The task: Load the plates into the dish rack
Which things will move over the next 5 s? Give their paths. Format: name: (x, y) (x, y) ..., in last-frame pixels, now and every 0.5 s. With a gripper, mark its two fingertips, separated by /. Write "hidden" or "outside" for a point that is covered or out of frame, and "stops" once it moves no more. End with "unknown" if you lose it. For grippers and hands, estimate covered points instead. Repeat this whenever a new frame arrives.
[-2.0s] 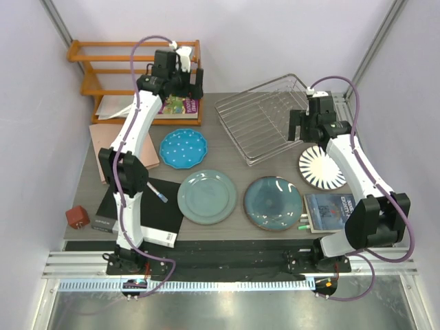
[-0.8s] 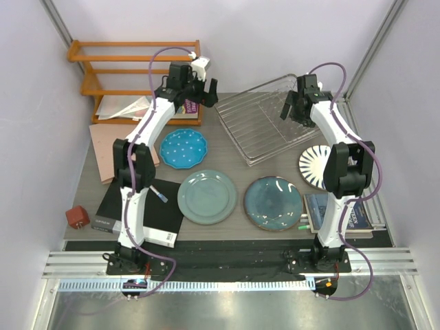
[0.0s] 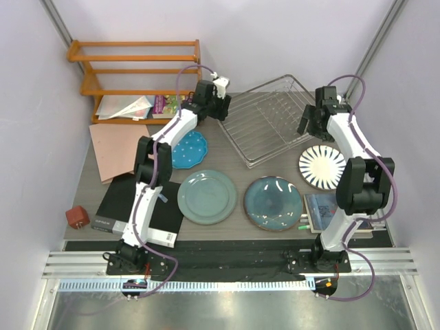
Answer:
wire dish rack: (270, 121) (269, 122) (267, 121) (267, 124) (263, 125) (250, 123) (250, 123) (251, 124) (255, 124) (260, 124) (266, 123)
robot's left gripper: (216, 109)/(227, 114) (209, 117)/(221, 121) (211, 103)/(224, 108) (210, 111)/(222, 117) (209, 118)/(217, 122) (208, 121)/(215, 124) (203, 120)/(211, 123) (200, 127)/(204, 129) (207, 130)/(210, 131) (218, 136)/(221, 138) (227, 141)/(229, 143)
robot's right gripper: (303, 135)/(323, 141) (301, 139)/(315, 145) (301, 135)/(312, 140) (304, 136)/(310, 138) (301, 130)/(307, 132) (288, 122)/(295, 123) (287, 128)/(293, 129) (288, 128)/(295, 129) (294, 113)/(301, 114) (298, 112)/(305, 112) (298, 108)/(304, 108)

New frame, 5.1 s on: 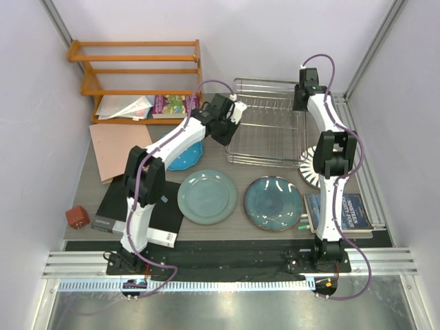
robot's left gripper: (227, 141)/(230, 143) (227, 134)/(234, 139) (225, 133)/(238, 141) (201, 112)/(223, 125) (221, 184)/(237, 188) (237, 191)/(250, 192) (242, 196)/(255, 198) (249, 201)/(256, 202) (251, 200)/(253, 200) (247, 195)/(248, 195) (250, 189)/(250, 189)
robot's right gripper: (297, 110)/(303, 110) (295, 102)/(303, 103) (294, 99)/(307, 99) (306, 92)/(322, 94) (299, 166)/(309, 170) (299, 179)/(312, 182) (301, 181)/(314, 180) (299, 185)/(310, 183) (297, 187)/(307, 186) (294, 187)/(301, 185) (283, 196)/(288, 191)

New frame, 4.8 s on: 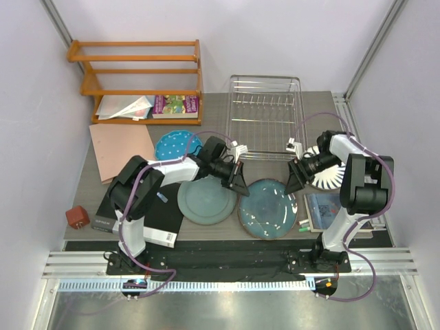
dark teal glossy plate: (268, 209) (269, 202) (269, 198) (276, 156) (288, 95) (303, 71) (305, 74) (301, 79) (294, 80) (291, 85) (286, 94)
robot's left gripper: (248, 193)/(249, 193) (250, 187)/(251, 187) (249, 185)/(250, 185) (207, 152)/(215, 159) (196, 141)/(197, 141) (189, 138)/(189, 138) (182, 136)/(182, 136) (182, 137)/(182, 137) (183, 140)/(183, 140) (183, 141)/(183, 141) (182, 144)/(182, 144)
robot's right gripper: (285, 193)/(290, 188) (282, 195)/(284, 192) (284, 188)/(284, 188) (292, 149)/(293, 149) (307, 90)/(308, 90) (315, 74)/(316, 74) (318, 76)/(320, 76) (316, 83)/(317, 83) (307, 78)/(308, 78) (302, 83)/(304, 83) (296, 95)/(297, 94)

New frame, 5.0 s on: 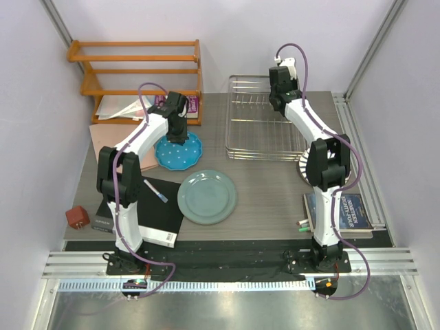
grey-green plate: (207, 197) (207, 197) (207, 197) (207, 197) (221, 198) (229, 199) (233, 201) (236, 199) (237, 198) (237, 157) (273, 97)
robot's left gripper: (182, 144)/(182, 144) (178, 145)/(186, 144) (168, 158)/(189, 159) (176, 194)/(190, 191) (194, 197)/(198, 195) (202, 199)/(202, 199) (206, 203)/(207, 203) (210, 204)/(210, 204) (210, 204)/(212, 202) (185, 159)/(191, 158) (159, 136)/(178, 132)
robot's right gripper: (296, 95)/(297, 95) (293, 97)/(302, 97) (289, 100)/(306, 101) (251, 173)/(263, 175) (248, 188)/(257, 192) (247, 196)/(255, 202) (254, 200)/(257, 202) (255, 198)/(258, 199) (256, 197)/(257, 197) (260, 152)/(261, 152) (288, 92)/(289, 92)

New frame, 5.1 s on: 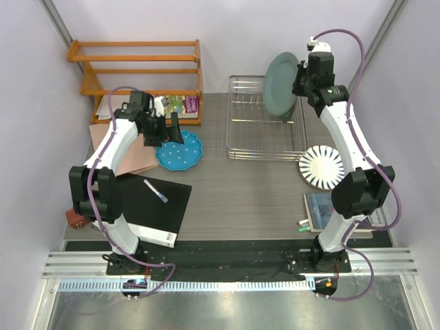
grey-green plate: (281, 84) (285, 76) (278, 82) (275, 93) (277, 95) (280, 96) (285, 96) stops
blue polka-dot plate: (179, 150) (179, 150) (179, 150) (179, 150) (179, 150) (179, 150) (179, 150) (179, 151) (193, 168) (208, 187) (209, 188)
robot's left gripper: (162, 145)/(183, 142) (163, 146)/(184, 141) (164, 146)/(185, 142) (164, 146)/(185, 142) (167, 149)/(187, 144) (181, 143)/(201, 140) (161, 143)/(171, 142) (190, 160)/(190, 160) (205, 181)/(206, 181) (221, 204)/(221, 204) (190, 158)/(211, 164)
robot's right gripper: (295, 84)/(296, 84) (288, 71)/(289, 71) (290, 74)/(291, 73) (286, 85)/(287, 85) (287, 90)/(288, 90) (282, 90)/(293, 89) (261, 129)/(274, 126) (265, 154)/(277, 151) (278, 161)/(292, 160) (282, 173)/(296, 173) (274, 178)/(288, 180)

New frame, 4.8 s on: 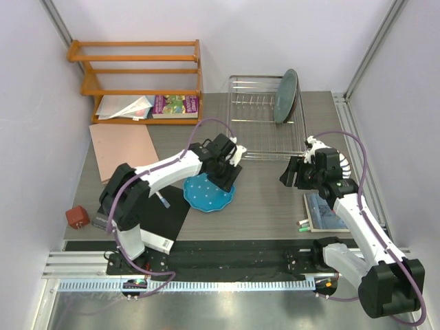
blue polka-dot plate: (209, 188) (209, 188) (211, 188) (219, 188) (225, 190) (231, 196) (234, 200) (234, 197) (229, 161) (248, 95) (265, 82)
robot's left gripper: (221, 184)/(230, 190) (164, 175)/(181, 171) (183, 186)/(191, 183) (198, 193)/(200, 192) (203, 197)/(205, 196) (209, 205)/(210, 205) (213, 210)/(214, 209) (209, 206)/(216, 203) (172, 161)/(186, 160) (134, 135)/(160, 136) (126, 152)/(152, 152)
robot's right gripper: (281, 179)/(295, 180) (268, 185)/(280, 191) (256, 191)/(267, 199) (243, 188)/(253, 194) (240, 186)/(250, 193) (241, 188)/(250, 194) (245, 197)/(251, 200) (247, 195)/(250, 197) (244, 155)/(247, 155) (258, 83)/(264, 83) (275, 81)/(281, 81)

